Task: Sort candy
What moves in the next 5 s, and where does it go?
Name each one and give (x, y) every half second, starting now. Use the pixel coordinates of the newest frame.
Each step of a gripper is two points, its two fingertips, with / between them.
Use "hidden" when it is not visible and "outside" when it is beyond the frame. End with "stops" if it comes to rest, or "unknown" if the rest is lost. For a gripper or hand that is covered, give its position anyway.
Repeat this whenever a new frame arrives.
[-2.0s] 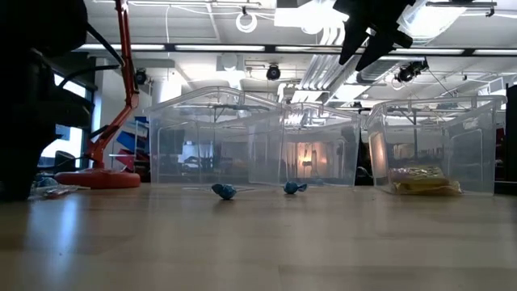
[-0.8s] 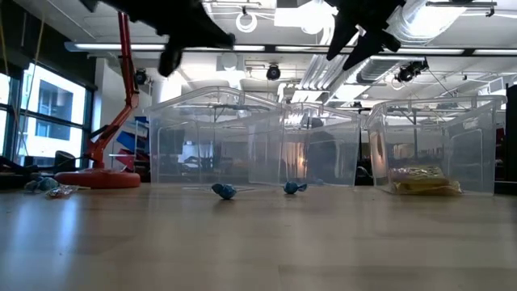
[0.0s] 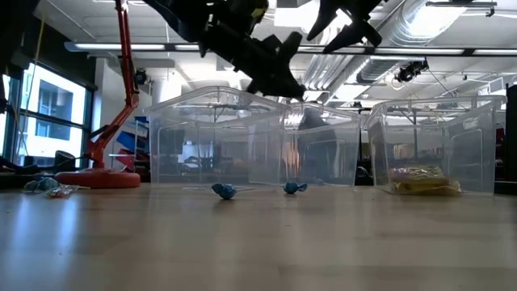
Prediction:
blue wrapped lollipop: (301, 91) (312, 123) (322, 156) (330, 183) (330, 183) (332, 182) (339, 181) stops
clear plastic bin: (216, 138) (216, 138) (216, 138) (216, 138) (216, 138) (220, 139) (229, 141) stops
clear plastic bin: (303, 146) (303, 146) (303, 146) (303, 146) (303, 146) (306, 146) (312, 147) stops
clear plastic bin: (434, 145) (434, 145) (434, 145) (434, 145) (434, 145) (437, 145) (444, 145) stops
robot's left gripper: (302, 95)/(304, 94) (288, 88)/(297, 77) (236, 35)/(236, 13) (205, 134)/(202, 122) (226, 188)/(244, 186) (253, 153)/(267, 157) (257, 193)/(261, 198) (198, 203)/(198, 203) (230, 37)/(230, 36) (265, 15)/(265, 15) (271, 28)/(271, 28)
robot's right gripper: (308, 40)/(322, 53) (305, 38)/(318, 51) outside/(311, 18) (302, 4)/(310, 27) (296, 17)/(305, 38) (296, 17)/(305, 39) (296, 17)/(305, 38) (296, 16)/(304, 38) outside/(292, 23) outside outside

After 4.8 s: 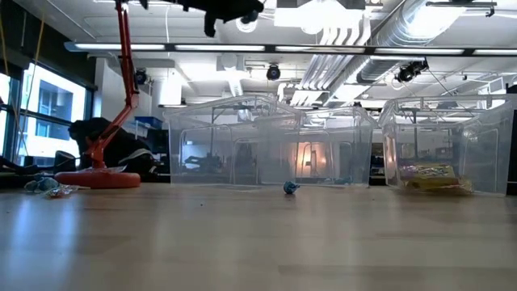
blue wrapped lollipop: (46, 184) (46, 184) (46, 184) (46, 184) (46, 184) (46, 184) (47, 185) (63, 172) (141, 105) (212, 60) (257, 103)
orange candy in clear wrapper: (61, 192) (61, 192) (61, 192) (61, 192) (61, 192) (65, 191) (70, 189) (73, 189) (65, 190) (58, 192) (58, 192)
robot's left gripper: (264, 10)/(264, 10) (293, 64)/(293, 64) (300, 82)/(309, 73) (258, 29)/(263, 8) (93, 140)/(105, 133) (49, 169)/(66, 172) (42, 183)/(60, 188) (65, 193)/(70, 193) (107, 137)/(108, 137) (231, 51)/(231, 51) (294, 53)/(294, 53)
robot's right gripper: outside outside outside outside outside outside outside outside/(268, 2) outside/(270, 5) outside outside

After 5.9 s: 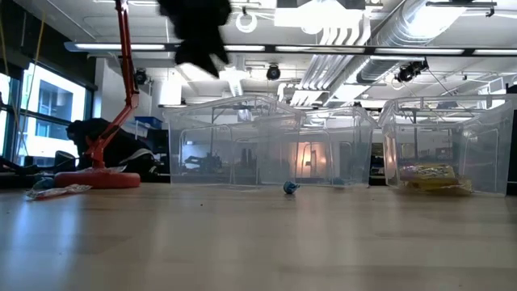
blue wrapped lollipop: hidden hidden hidden hidden hidden hidden (19, 124) (79, 61) hidden (302, 93) (320, 131)
robot's left gripper: (222, 78)/(229, 65) (11, 142)/(17, 135) outside outside outside outside outside (161, 32)/(161, 32) (276, 38)/(276, 38) (303, 84)/(305, 82) (280, 81)/(289, 68)

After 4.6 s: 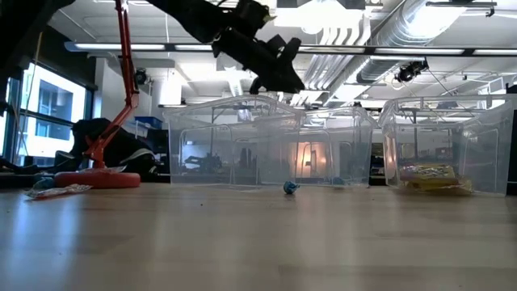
blue wrapped lollipop: (291, 188) (291, 188) (291, 188) (291, 188) (291, 188) (291, 188) (302, 188) hidden (328, 61) (322, 145) (320, 180)
blue wrapped lollipop: (302, 93) (324, 140) (343, 181) stops
robot's left gripper: (300, 90)/(304, 87) (264, 82)/(273, 69) (200, 66)/(206, 42) (172, 26)/(179, 3) (170, 25)/(176, 1) (169, 24)/outside (169, 24)/outside (169, 25)/outside (170, 26)/(177, 2) (168, 23)/outside (54, 105)/(67, 101)
robot's right gripper: outside outside outside (301, 56)/(316, 80) (285, 139)/(307, 149) (282, 184)/(305, 188) (291, 195)/(304, 196) (321, 118)/(324, 120) (326, 46)/(329, 49) (303, 90)/(314, 96) (306, 71)/(318, 81)

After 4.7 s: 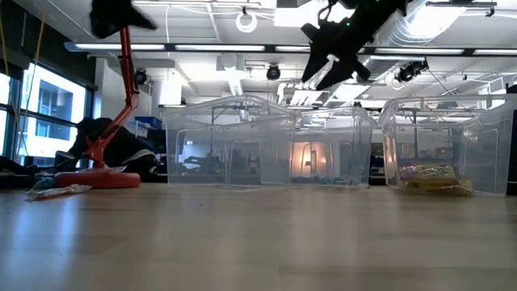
blue wrapped lollipop: (342, 181) (342, 181) (342, 181) (342, 181) (342, 181) (342, 181) (340, 180) (335, 178) (331, 177) stops
blue wrapped lollipop: (338, 182) (338, 182) (338, 182) (338, 182) (338, 182) (338, 182) (336, 180) (333, 178) (329, 177) stops
blue wrapped lollipop: (343, 181) (343, 181) (343, 181) (343, 181) (343, 181) (343, 181) (341, 180) (337, 178) (333, 178) stops
blue wrapped lollipop: (44, 184) (44, 184) (44, 184) (44, 184) (44, 184) hidden (59, 184) stops
clear plastic bin: (229, 141) (229, 141) (229, 141) (229, 141) (227, 142) (228, 143) (233, 142) (241, 141) stops
robot's left gripper: (159, 29)/(162, 1) (52, 115)/(67, 118) (57, 133)/(81, 135) (60, 156)/(78, 162) (37, 149)/(43, 157) (38, 167)/(36, 174) (33, 185)/(32, 190) (58, 169)/(57, 171) (54, 148)/(52, 152) (60, 157)/(59, 160) (53, 167)/(53, 167)
robot's right gripper: (303, 83)/(316, 91) (305, 73)/(318, 83) (304, 72)/(317, 83) (304, 73)/(316, 83) (304, 73)/(316, 84) (302, 68)/(314, 80) (296, 59)/(309, 74) (295, 54)/(308, 70) stops

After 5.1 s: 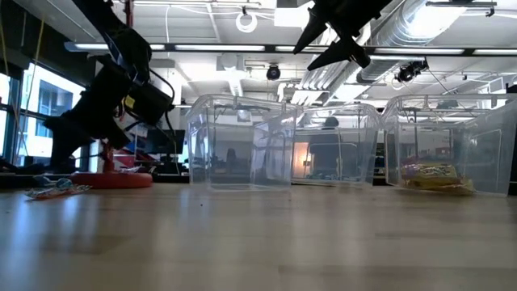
blue wrapped lollipop: (61, 184) (61, 184) (61, 184) (64, 184) (84, 185) (95, 185) (95, 185) (95, 185) (102, 185) stops
blue wrapped lollipop: (43, 181) (43, 181) (42, 181) (45, 180) (57, 181) (59, 180) (57, 179) (57, 179) (56, 178) (55, 178) (91, 107)
red jointed stand: (117, 125) (122, 125) (125, 125) (125, 125) (128, 125) stops
robot's left gripper: (55, 165)/(55, 165) (41, 160)/(41, 160) (46, 171)/(46, 171) (55, 184)/(55, 184) (74, 184)/(74, 184) (79, 176)/(79, 176) (114, 148)/(114, 148) (75, 166)/(81, 168) (61, 188)/(70, 191) (63, 188)/(65, 188) (88, 118)/(90, 115)
robot's right gripper: (294, 54)/(307, 69) (295, 54)/(308, 69) (294, 53)/(308, 68) (294, 53)/(308, 68) (294, 53)/(308, 68) (294, 53)/(308, 68) (294, 53)/(307, 68) (294, 53)/(307, 68) (295, 54)/(307, 68) (294, 53)/(307, 68) (288, 41)/(300, 59)

